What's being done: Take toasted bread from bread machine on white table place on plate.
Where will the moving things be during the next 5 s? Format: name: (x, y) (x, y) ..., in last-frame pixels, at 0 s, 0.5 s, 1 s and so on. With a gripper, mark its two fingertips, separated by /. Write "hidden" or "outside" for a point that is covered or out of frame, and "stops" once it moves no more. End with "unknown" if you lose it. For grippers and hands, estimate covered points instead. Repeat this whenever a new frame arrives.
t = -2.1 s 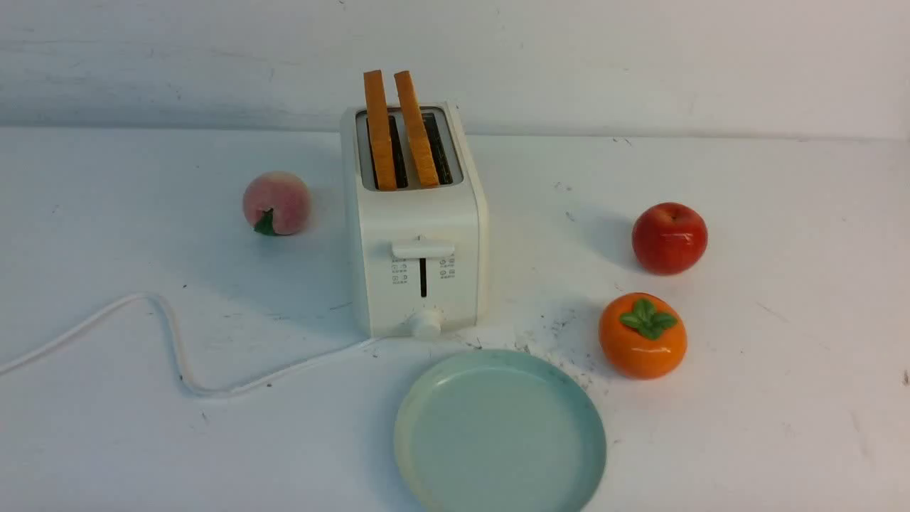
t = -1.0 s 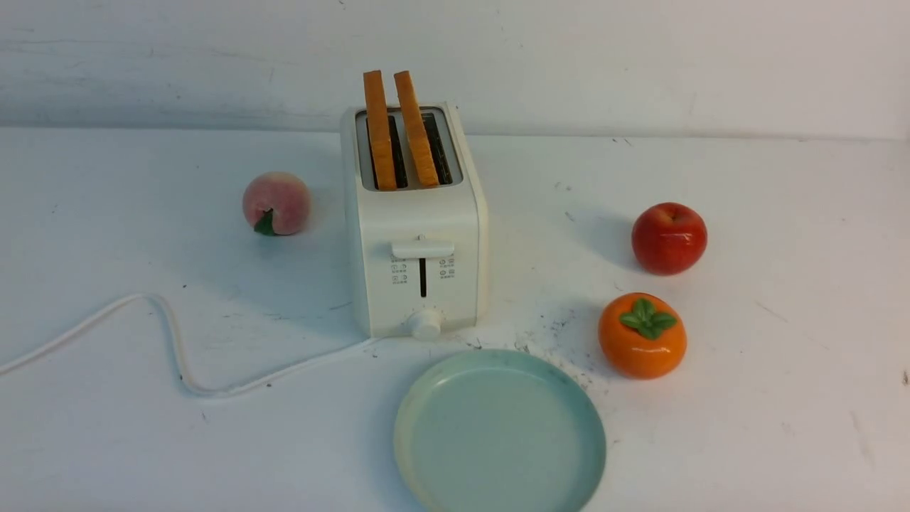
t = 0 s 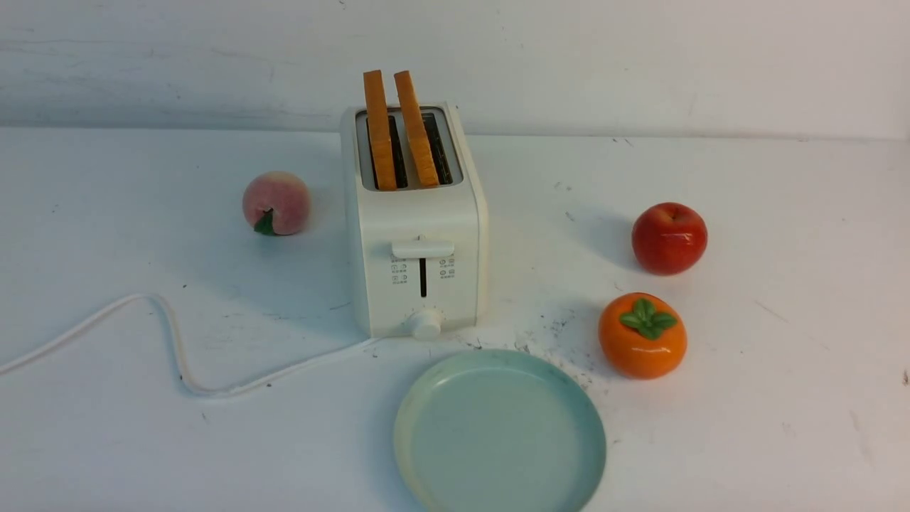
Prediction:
robot's left gripper: outside outside (4, 485)/outside (5, 484)/outside outside (92, 459)/(92, 459) (289, 433)/(289, 433) (309, 448)/(309, 448) (300, 442)/(300, 442) stops
robot's right gripper: outside outside outside outside outside outside outside (549, 269)/(550, 269) (411, 121)/(430, 117) (389, 116)/(429, 104) (401, 158)/(436, 142)

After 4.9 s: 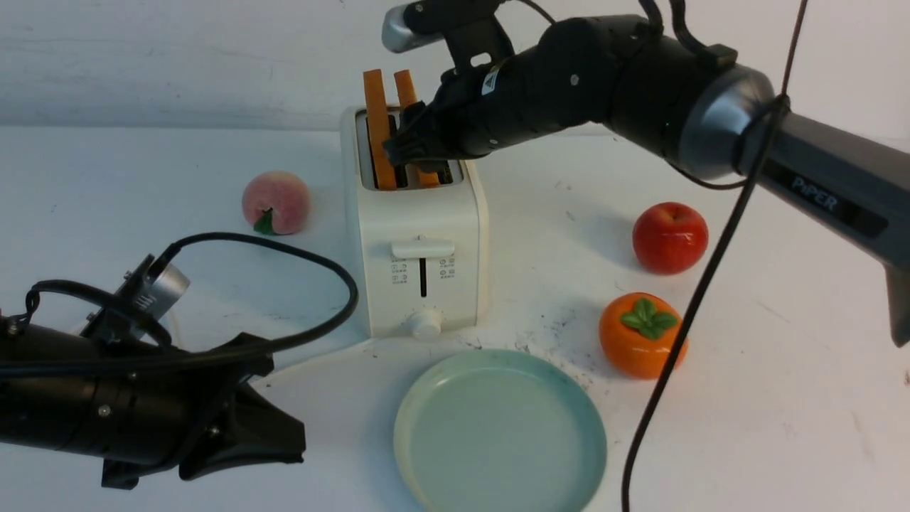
toasted bread slice: (417, 138) (419, 137) (438, 1) (792, 3) (671, 232) (546, 354) (504, 389) (497, 404) (498, 424) (505, 442) (505, 442)
robot's left gripper: (299, 443)/(299, 443) (298, 444)/(299, 443) (290, 453)/(292, 452) (287, 445)/(289, 444) (285, 441)/(288, 439) (285, 441)/(289, 438) (284, 442)/(290, 438) (283, 442)/(291, 437) (282, 443)/(292, 436) (285, 440)/(296, 432) (293, 178)/(293, 178)
robot's right gripper: (401, 149)/(437, 132) (412, 142)/(426, 136) outside outside (779, 304)/(796, 302) (568, 319)/(575, 320) (532, 371)/(539, 373) (519, 383)/(546, 388) (528, 440)/(560, 451) (588, 453)/(626, 456) (730, 390)/(731, 389)

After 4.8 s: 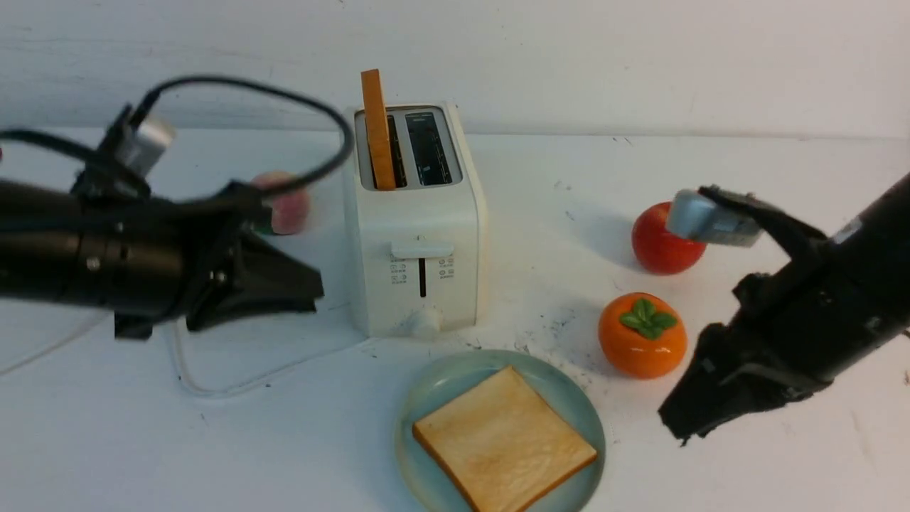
toasted bread slice: (380, 138) (380, 138) (380, 138) (380, 138) (380, 138) (376, 138) (405, 208) (441, 297) (478, 385) (505, 414) (530, 428)
robot's left gripper: (309, 302)/(319, 293) (202, 108)/(202, 108) (374, 186)/(374, 186) (355, 158)/(379, 152) (361, 166)/(407, 155) (381, 156)/(394, 154) (356, 8)/(371, 4) (377, 71)/(394, 67) (443, 385)/(455, 383) (462, 446)/(473, 443) (521, 412)/(533, 410)
robot's right gripper: (661, 424)/(680, 418) (886, 381)/(886, 381) outside outside outside outside outside outside outside outside outside

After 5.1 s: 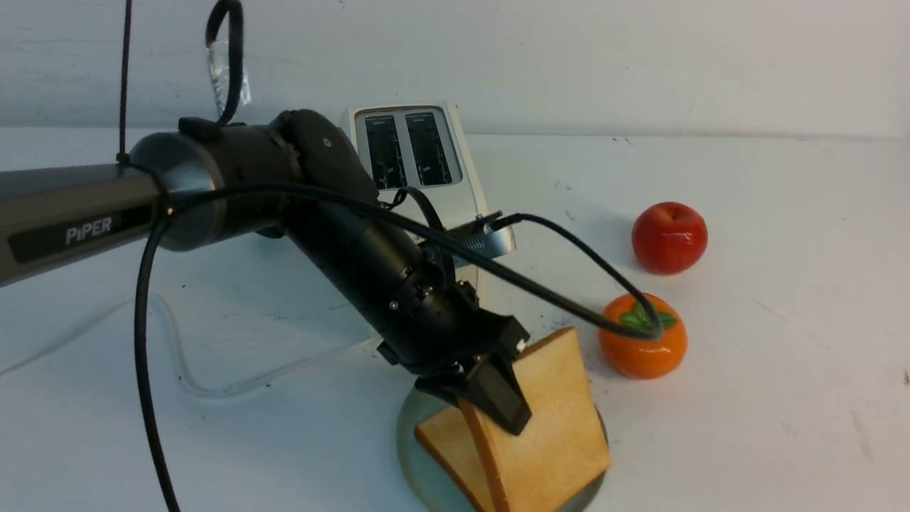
toasted bread slice: (535, 431) (521, 424) (508, 417) (496, 427) stops
robot's left gripper: (509, 425)/(520, 425) (495, 410)/(506, 412) (464, 401)/(501, 412) (402, 332)/(448, 346) (419, 300)/(428, 302) (406, 211)/(406, 211) (361, 115)/(361, 115) (329, 96)/(329, 96) (317, 94)/(317, 94) stops

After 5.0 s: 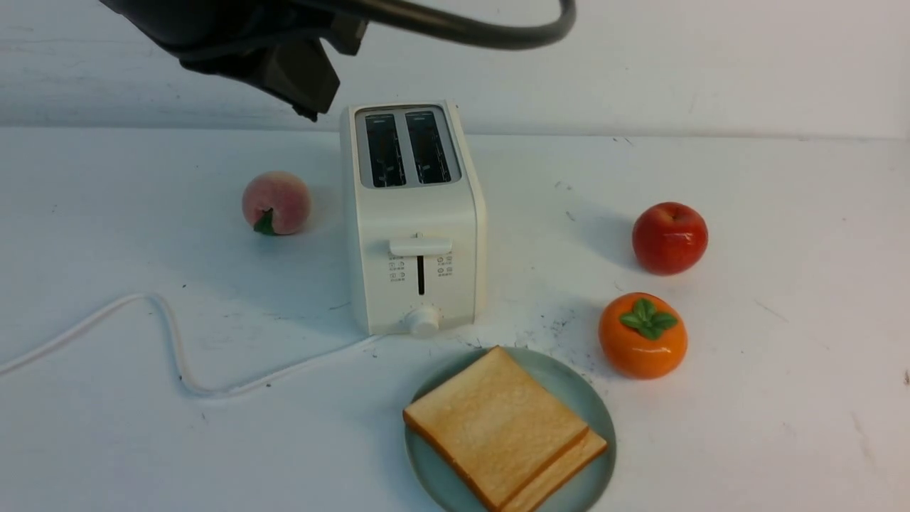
robot's left gripper: (322, 95)/(323, 96) (322, 96)/(324, 96) (242, 13)/(244, 14) outside (67, 460)/(68, 460) outside outside (91, 501)/(93, 502) outside outside outside

